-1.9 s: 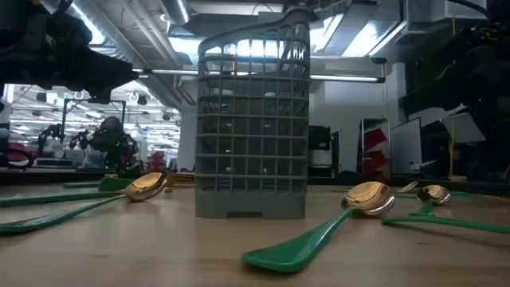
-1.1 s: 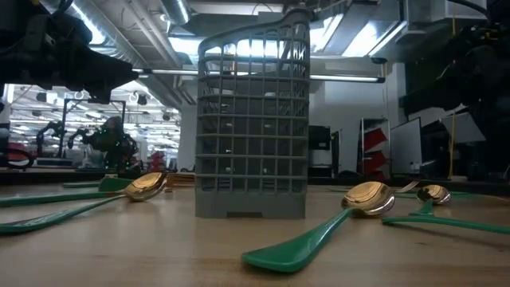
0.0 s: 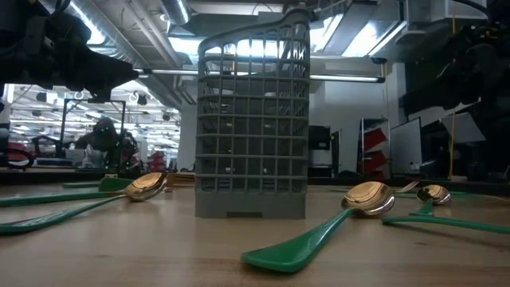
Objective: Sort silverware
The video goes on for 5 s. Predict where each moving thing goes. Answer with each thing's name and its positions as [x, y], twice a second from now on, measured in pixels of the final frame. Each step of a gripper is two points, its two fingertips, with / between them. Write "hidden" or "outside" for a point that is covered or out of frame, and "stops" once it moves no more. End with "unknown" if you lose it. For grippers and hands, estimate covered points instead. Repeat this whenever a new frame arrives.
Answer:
green-handled gold utensil: [135, 183] [135, 183] [135, 183] [135, 183] [135, 183] [135, 183] [135, 183] [135, 183] [137, 182] [146, 177] [181, 121]
robot's left gripper: [137, 75]/[131, 69] [138, 40]/[134, 27] [135, 57]/[138, 47] [105, 119]/[116, 115] [103, 150]/[115, 150] [107, 157]/[119, 158] [104, 169]/[117, 169] [100, 179]/[114, 179] [112, 178]/[114, 178] [130, 173]/[130, 173] [169, 123]/[169, 123]
robot's right gripper: [402, 100]/[402, 101] [397, 75]/[397, 77] stops

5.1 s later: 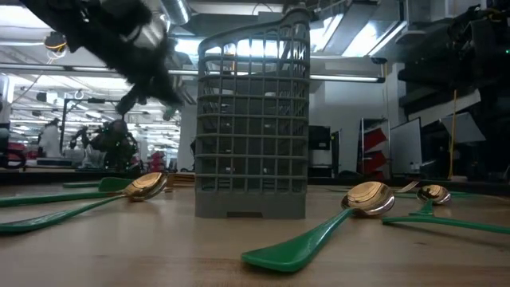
robot's left gripper: [186, 100]/[186, 100] [230, 40]/[230, 40] [250, 58]/[250, 58] [256, 92]/[256, 92] [251, 113]/[253, 111] stops
robot's right gripper: [397, 76]/[397, 78] [397, 76]/[397, 78] [399, 63]/[399, 66] [388, 80]/[387, 81] [402, 120]/[400, 122] [437, 155]/[436, 156] [478, 183]/[478, 184] [472, 185]/[472, 186] [475, 187]/[475, 187] [480, 205]/[479, 204] [480, 205]/[480, 204]

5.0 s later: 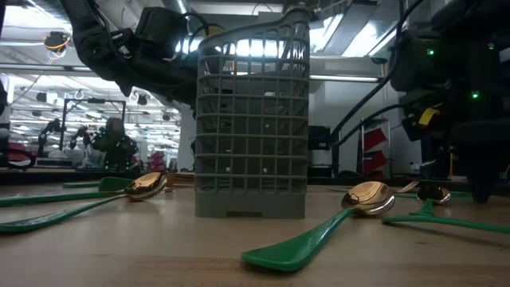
green-handled gold utensil: [454, 195] [462, 166] [414, 110] [373, 87] [342, 78] [329, 76] [319, 72] [304, 71] [297, 67] [295, 65] hidden
robot's left gripper: [249, 115]/[253, 111] [250, 103]/[253, 99] [256, 80]/[259, 74] [259, 52]/[261, 42] [283, 11]/[287, 2] [281, 28]/[285, 20] [294, 48]/[298, 40] [298, 45]/[302, 37] [299, 49]/[303, 40] [303, 52]/[307, 44] [305, 46]/[306, 46]
robot's right gripper: [480, 205]/[480, 204] [463, 167]/[462, 167] [411, 112]/[410, 112] [380, 93]/[378, 93] [336, 71]/[335, 70] [336, 69]/[335, 69] [318, 59]/[317, 58] [308, 53]/[307, 52] [304, 50]/[303, 49] stops

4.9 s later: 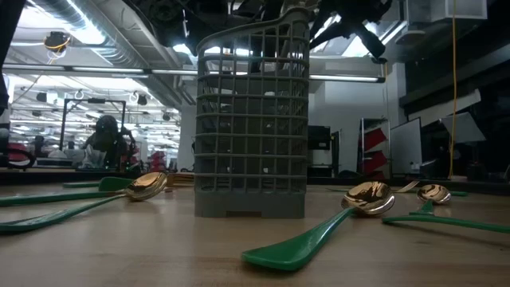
robot's left gripper: [305, 46]/[306, 45] [304, 50]/[304, 50] [298, 34]/[298, 34] outside [275, 37]/[275, 37] [258, 63]/[258, 63] [254, 75]/[255, 74] [253, 81]/[255, 75] [255, 76]/[257, 70] stops
robot's right gripper: [302, 49]/[301, 47] [305, 50]/[298, 41] [337, 58]/[331, 51] [384, 63]/[377, 63] [399, 112]/[391, 112] [401, 118]/[392, 118] [419, 127]/[411, 130] [433, 156]/[427, 158] [426, 173]/[423, 176] [433, 180]/[430, 186] [428, 179]/[425, 186]

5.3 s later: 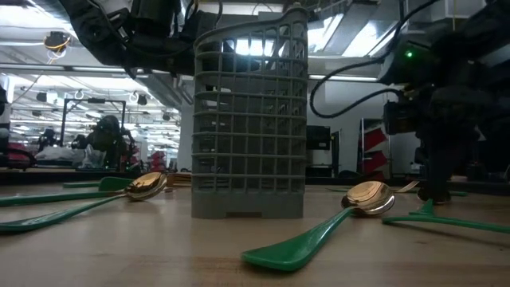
gray cutlery basket: [249, 116] [249, 116] [249, 116] [249, 116] [249, 116] [246, 116] [223, 115] [178, 113] [205, 114] [233, 115] [246, 114]
green-handled gold spoon: [430, 201] [426, 201] [406, 188] [373, 145] [344, 77] [316, 30] [294, 30] [285, 37] [265, 42] [245, 47] [237, 55]
green-handled gold spoon: [324, 226] [324, 226] [320, 225] [314, 225] stops
robot's left gripper: [256, 74]/[258, 68] [256, 74]/[258, 68] [257, 64]/[259, 57] [254, 45]/[256, 36] [212, 45]/[212, 35] [182, 80]/[183, 70] [180, 84]/[181, 75] [172, 92]/[173, 83] [153, 126]/[155, 116] [187, 140]/[190, 129] [195, 131]/[196, 120]
robot's right gripper: [430, 190]/[428, 196] [427, 199]/[426, 201] [401, 172]/[401, 172] [375, 119]/[375, 120] [355, 49]/[355, 50] outside outside outside outside outside outside

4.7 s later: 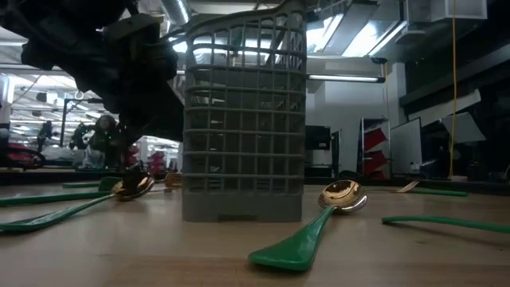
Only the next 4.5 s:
green-handled gold spoon: [237, 49] [236, 58] [235, 63] [235, 63] [235, 63] [235, 63] [235, 63] [235, 63] [232, 68] [227, 76]
robot's left gripper: [189, 139]/[192, 128] [193, 132]/[194, 121] [191, 131]/[192, 120] [184, 68]/[181, 50] [214, 33]/[213, 16] [240, 27]/[240, 12] [239, 43]/[240, 29] [242, 59]/[245, 46] [251, 67]/[254, 54] [270, 47]/[270, 46]
robot's right gripper: outside [265, 11]/[262, 11] [262, 22]/[259, 21] [280, 7]/[277, 7] outside outside outside [375, 22]/[374, 24] [369, 27]/[367, 28] [372, 37]/[370, 38]

